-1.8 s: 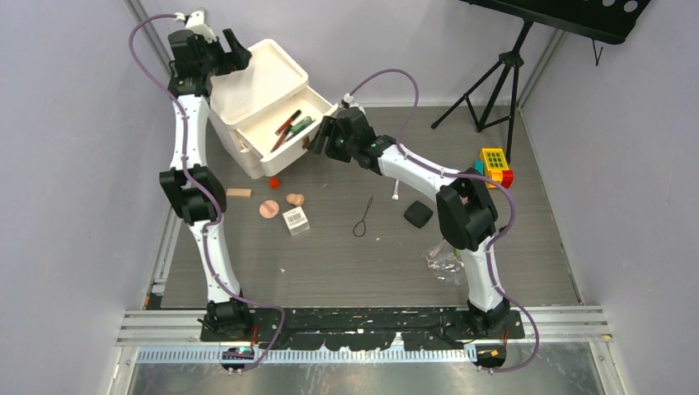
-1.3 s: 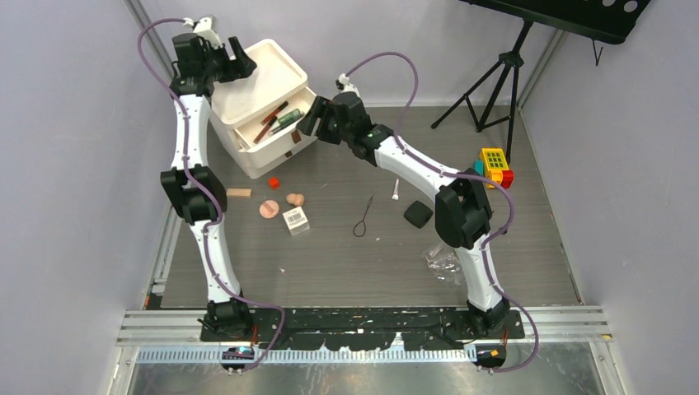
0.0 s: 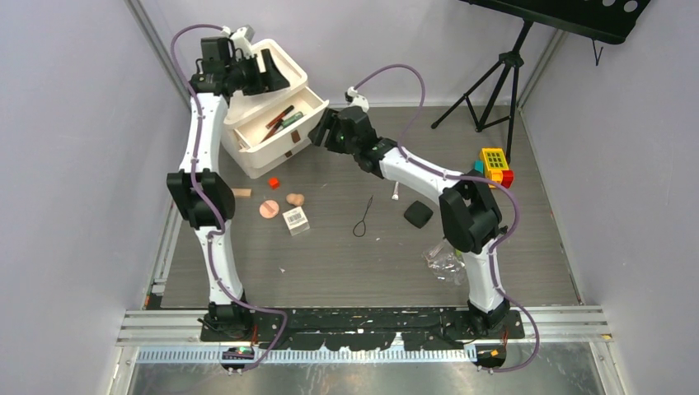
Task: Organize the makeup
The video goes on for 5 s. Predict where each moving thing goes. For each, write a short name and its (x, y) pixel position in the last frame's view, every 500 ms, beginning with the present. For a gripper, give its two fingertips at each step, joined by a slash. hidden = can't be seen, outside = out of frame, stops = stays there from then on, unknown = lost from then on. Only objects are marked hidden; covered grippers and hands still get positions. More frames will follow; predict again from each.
cream drawer organizer: (264, 108) (263, 108) (263, 108) (263, 109) (264, 111) (268, 114) (283, 125) (292, 130) stops
cream drawer with brown tab: (282, 127) (277, 123) (271, 120) (268, 119) (268, 119) (271, 122) (300, 131) (317, 136) stops
cream drawer with brown tab: (273, 145) (273, 143) (273, 141) (273, 140) (274, 141) (277, 144) (305, 151) (321, 155) stops
small red cube: (274, 182) (274, 182) (274, 182) (274, 182) (274, 182) (274, 182) (285, 197) (291, 204) stops
robot's left gripper: (269, 87)/(288, 83) (272, 96)/(291, 94) (270, 98)/(289, 97) (270, 99)/(288, 99) (270, 102)/(288, 103) (274, 107)/(292, 107) (313, 112)/(330, 113) (326, 115)/(345, 117) (314, 106)/(339, 108) (289, 105)/(318, 107) (268, 123)/(301, 125)
robot's right gripper: (309, 136)/(328, 140) (298, 134)/(316, 140) (284, 133)/(301, 139) (277, 128)/(294, 134) (276, 124)/(293, 130) (316, 123)/(335, 127) (367, 139)/(386, 146) (434, 148)/(455, 160) (432, 169)/(455, 179) (431, 173)/(454, 182) (429, 176)/(452, 185)

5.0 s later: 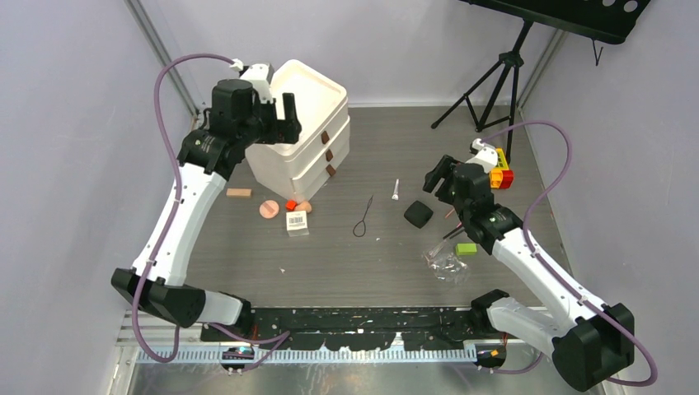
robot's left gripper: (268, 124)/(300, 126) (254, 140)/(290, 141) (247, 139)/(283, 139) (243, 139)/(277, 137) (247, 140)/(279, 138) (247, 140)/(279, 138) (247, 140)/(279, 138) (250, 141)/(280, 140) (254, 140)/(284, 139) stops
robot's right gripper: (428, 176)/(451, 184) (421, 174)/(443, 182) (417, 175)/(439, 183) (411, 173)/(433, 180) (409, 172)/(431, 179) (408, 170)/(429, 178) (402, 160)/(421, 169) (361, 154)/(374, 161) (343, 148)/(350, 156) (331, 154)/(337, 161) (330, 156)/(334, 162)

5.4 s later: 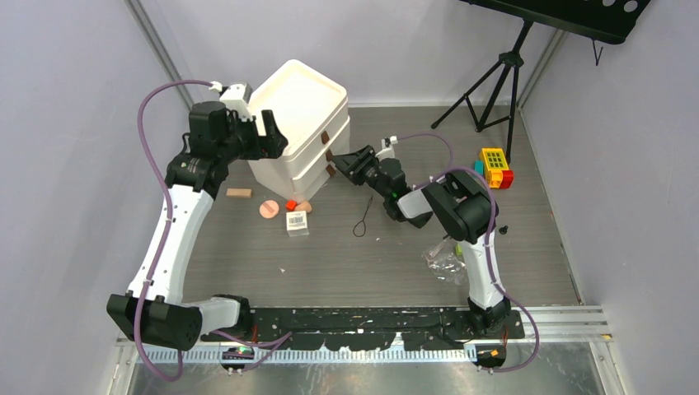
cream drawer with brown tab: (321, 155) (321, 155) (321, 155) (322, 155) (330, 159) (337, 163) (342, 166) stops
robot's left gripper: (258, 140)/(286, 140) (258, 140)/(286, 140) (258, 140)/(286, 140) (259, 141)/(287, 141) (260, 142)/(288, 142) (260, 142)/(288, 142) (260, 142)/(288, 142) (247, 150)/(278, 148) (271, 219)/(303, 216) (276, 222)/(307, 219) (282, 222)/(307, 219)
robot's right gripper: (331, 158)/(336, 164) (329, 153)/(333, 158) (330, 155)/(331, 157) (338, 158)/(338, 158) (356, 160)/(356, 160) (372, 163)/(372, 163) (381, 170)/(381, 170) (383, 166)/(399, 171) (387, 170)/(405, 175) stops

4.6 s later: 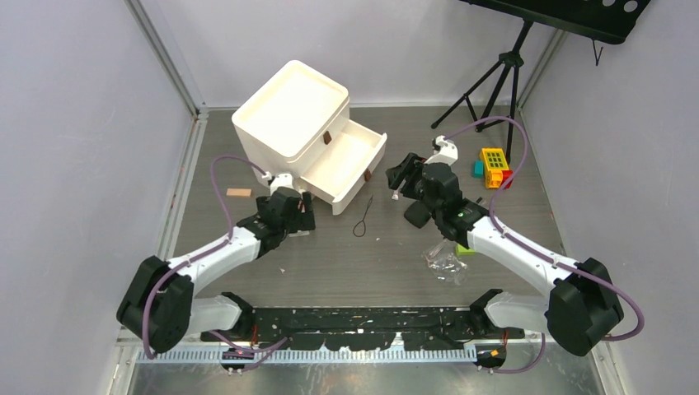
small white labelled box: (297, 223) (297, 223) hidden (295, 131) (295, 93) stops
robot's left gripper: (278, 220)/(309, 217) (283, 222)/(304, 219) (274, 211)/(294, 208) (267, 150)/(290, 149) (282, 84)/(302, 88) (292, 81)/(308, 87) (286, 79)/(309, 90) (272, 74)/(302, 82) (223, 163)/(251, 150) (246, 228)/(265, 214) (255, 221)/(266, 211)
robot's right gripper: (388, 171)/(406, 176) (389, 172)/(407, 177) (390, 172)/(408, 177) (394, 173)/(412, 178) (399, 175)/(417, 180) (400, 177)/(418, 182) (398, 180)/(417, 185) (400, 185)/(419, 190) (399, 188)/(417, 192) stops

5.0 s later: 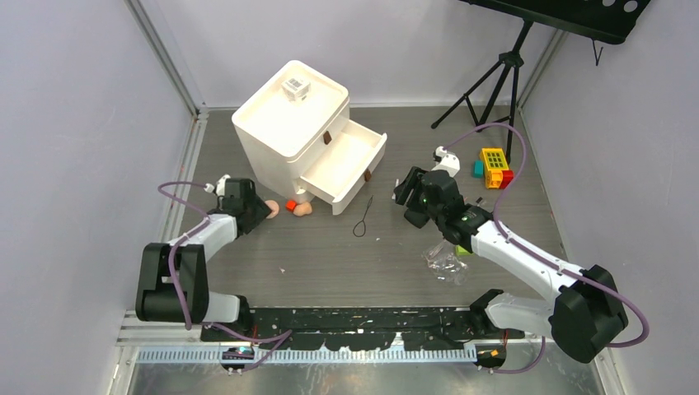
round pink powder puff: (269, 208) (267, 207) (257, 188) (296, 128) (345, 148) (348, 155) stops
robot's left gripper: (255, 222)/(266, 211) (261, 211)/(263, 209) (240, 193)/(240, 193) (282, 127)/(283, 127) (341, 143)/(342, 143) (343, 139)/(352, 142) (328, 141)/(344, 145) (266, 194)/(283, 188) (278, 222)/(289, 212) (288, 217)/(297, 206) (296, 214)/(302, 206)
robot's right gripper: (397, 189)/(415, 194) (400, 190)/(418, 194) (401, 190)/(419, 195) (402, 188)/(420, 193) (410, 186)/(428, 192) (413, 189)/(431, 195) (413, 190)/(431, 196) (408, 192)/(426, 198) stops

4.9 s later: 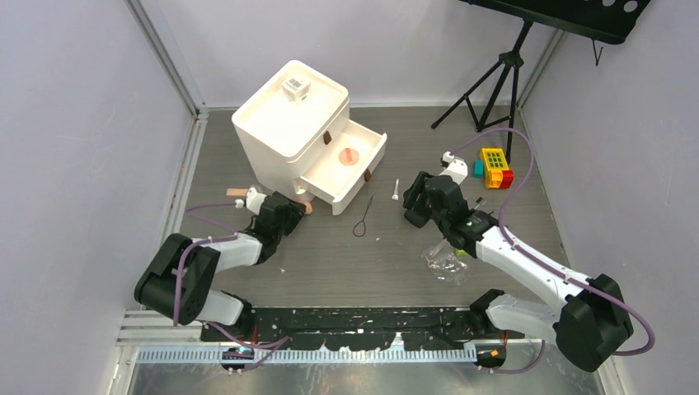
peach makeup sponge: (304, 207) (291, 195) (278, 182) (309, 153) hidden hidden (346, 175) stops
small white cosmetic tube: (395, 190) (395, 190) (395, 190) (395, 190) (395, 190) (395, 190) (395, 190) (395, 190) (396, 189) (402, 184) (409, 178)
robot's left gripper: (294, 215)/(302, 205) (297, 209)/(299, 207) (270, 198)/(272, 196) (308, 136)/(312, 135) (335, 148)/(344, 152) (332, 145)/(348, 155) (304, 135)/(330, 146) (270, 152)/(302, 162) (265, 152)/(297, 163) (264, 153)/(297, 164) (258, 152)/(291, 160)
robot's right gripper: (406, 194)/(424, 199) (407, 194)/(425, 199) (404, 196)/(422, 201) (404, 194)/(422, 200) (413, 192)/(431, 197) (414, 195)/(433, 201) (407, 187)/(426, 193) (397, 179)/(414, 183) (394, 188)/(407, 190) (400, 190)/(405, 191) (411, 189)/(414, 190)

